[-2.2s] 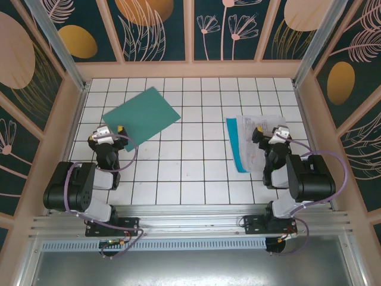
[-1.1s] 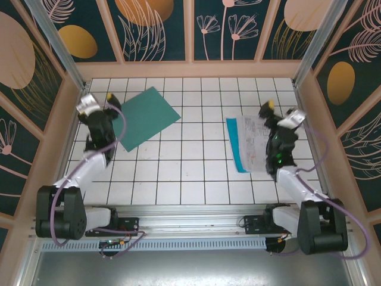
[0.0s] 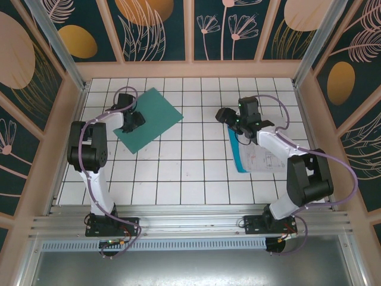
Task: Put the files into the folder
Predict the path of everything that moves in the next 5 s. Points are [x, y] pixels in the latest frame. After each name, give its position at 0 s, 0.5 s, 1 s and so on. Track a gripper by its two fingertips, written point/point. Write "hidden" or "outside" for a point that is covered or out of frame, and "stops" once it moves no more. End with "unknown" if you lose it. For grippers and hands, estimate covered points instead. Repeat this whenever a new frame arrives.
green folder: [145, 119] [151, 124] [166, 129] [175, 133] [175, 133] [180, 136] [189, 141] stops
robot's left gripper: [132, 127]/[141, 122] [140, 133]/[147, 127] [160, 140]/[166, 133] [166, 130]/[175, 124] [145, 119]/[156, 119] [152, 129]/[158, 129] [164, 139]/[168, 137] [160, 137]/[169, 134] [164, 134]/[174, 129] [173, 145]/[182, 138] [173, 145]/[183, 137]
robot's right gripper: [219, 116]/[230, 123] [216, 117]/[226, 124] [214, 120]/[224, 127] [214, 120]/[224, 127] [213, 119]/[223, 126] [213, 120]/[223, 127] [212, 128]/[221, 135] [204, 133]/[213, 139] stops

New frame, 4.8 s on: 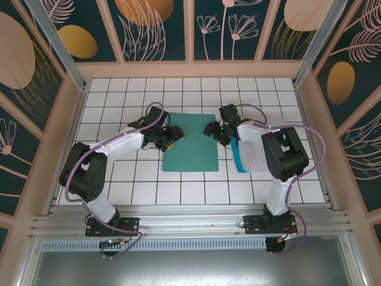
robot's left gripper: [173, 145]/[182, 137] [172, 149]/[181, 140] [174, 171]/[181, 158] [179, 173]/[183, 159] [182, 170]/[185, 158] [184, 167]/[186, 158] [185, 163]/[185, 163] [184, 162]/[184, 162] [184, 164]/[184, 163] [179, 159]/[183, 149] [217, 135]/[228, 136]
robot's right gripper: [206, 133]/[215, 139] [206, 134]/[215, 139] [206, 134]/[216, 140] [206, 134]/[216, 140] [207, 134]/[216, 140] [207, 133]/[216, 140] [207, 133]/[215, 139] [208, 134]/[214, 139] [211, 135]/[211, 135] [211, 133]/[211, 134] [209, 127]/[209, 128]

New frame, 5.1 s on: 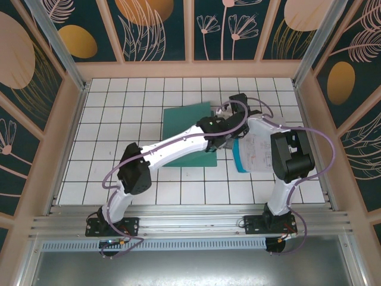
green folder: [189, 136] [190, 136] [191, 135] [192, 135] [192, 135] [190, 135] [178, 134] [168, 134] [167, 136] stops
robot's left gripper: [215, 136]/[226, 139] [206, 143]/[217, 148] [206, 145]/[209, 147] [204, 145]/[204, 145] [203, 143]/[203, 143] [197, 139]/[197, 139] [161, 133]/[166, 133] [106, 152]/[122, 140] [103, 136]/[118, 123] [158, 132]/[172, 129] [188, 136]/[199, 137]
robot's right gripper: [208, 126]/[208, 126] [208, 125]/[208, 125] [208, 125]/[208, 125] [208, 118]/[213, 125] [214, 125]/[218, 129] [206, 136]/[209, 138] [207, 136]/[210, 139] [207, 136]/[209, 139] [206, 135]/[209, 138] [216, 116]/[222, 122] [272, 141]/[276, 151]

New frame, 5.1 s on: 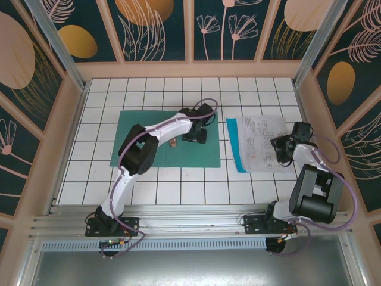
green folder: [167, 138] [174, 138] [183, 137] [189, 138] [191, 138] [196, 139] [199, 139] stops
white printed sheet: [266, 143] [264, 141] [261, 140] [257, 140] [256, 140] [251, 138] [247, 137] [245, 137] stops
white printed sheet: [261, 143] [260, 141] [257, 140] [253, 140] [251, 140] [246, 138] [243, 137] [241, 137] stops
blue sheet: [254, 144] [254, 144] [254, 143] [254, 142] [251, 142] [246, 139] [243, 138] [241, 138] stops
robot's left gripper: [190, 138]/[200, 140] [198, 140]/[208, 142] [207, 138]/[217, 140] [211, 136]/[224, 138] [170, 125]/[183, 124] [181, 136]/[192, 134] [191, 139]/[202, 136] [194, 136]/[204, 133] [218, 138]/[226, 136] [217, 141]/[225, 139] [217, 146]/[225, 144]
robot's right gripper: [273, 144]/[277, 153] [271, 146]/[275, 155] [269, 144]/[272, 153] [266, 144]/[270, 153] [277, 144]/[281, 155] [273, 144]/[278, 155] [262, 143]/[267, 154] [259, 142]/[263, 153] [258, 139]/[262, 148] stops

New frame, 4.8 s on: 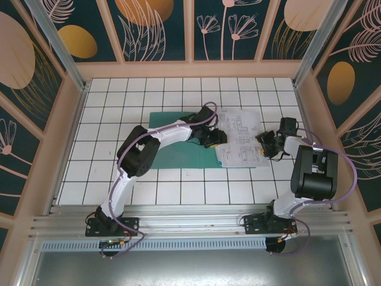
white printed sheet: [243, 138] [242, 137] [241, 137] [234, 131] [215, 127] [198, 131] [192, 135] stops
robot's left gripper: [217, 145]/[225, 142] [218, 146]/[224, 144] [222, 145]/[222, 145] [222, 137]/[223, 137] [198, 128]/[198, 128] [181, 136]/[181, 136] [173, 140]/[173, 140] stops
robot's right gripper: [257, 140]/[260, 149] [255, 141]/[258, 149] [254, 140]/[258, 149] [259, 128]/[265, 138] [252, 125]/[258, 134] [234, 127]/[240, 135] [212, 126]/[219, 133] [205, 131]/[212, 137] [204, 133]/[212, 139] [204, 135]/[211, 141] [201, 129]/[206, 134]

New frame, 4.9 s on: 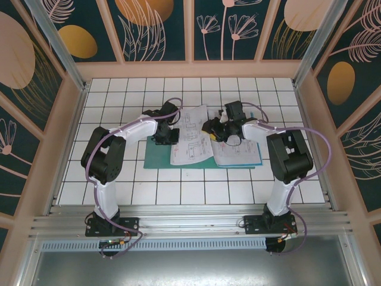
white printed sheet: [192, 135] [194, 135] [196, 134] [196, 133] [197, 127] [201, 117] [200, 116] [200, 115] [200, 121] [198, 126] [193, 130]
robot's left gripper: [173, 143]/[173, 143] [175, 144]/[175, 144] [178, 141]/[178, 141] [178, 141]/[179, 141] [160, 142]/[173, 136] [143, 162]/[153, 146] [147, 160]/[155, 144] [147, 162]/[155, 147] [147, 162]/[155, 147] [146, 162]/[155, 147] [142, 163]/[152, 148]
robot's right gripper: [202, 131]/[208, 135] [201, 132]/[206, 136] [202, 136]/[207, 139] [204, 138]/[205, 138] [207, 133]/[207, 133] [209, 124]/[209, 124] [209, 124]/[209, 124] [208, 123]/[208, 123] [206, 129]/[206, 129] [204, 132]/[205, 133] [201, 136]/[201, 136]

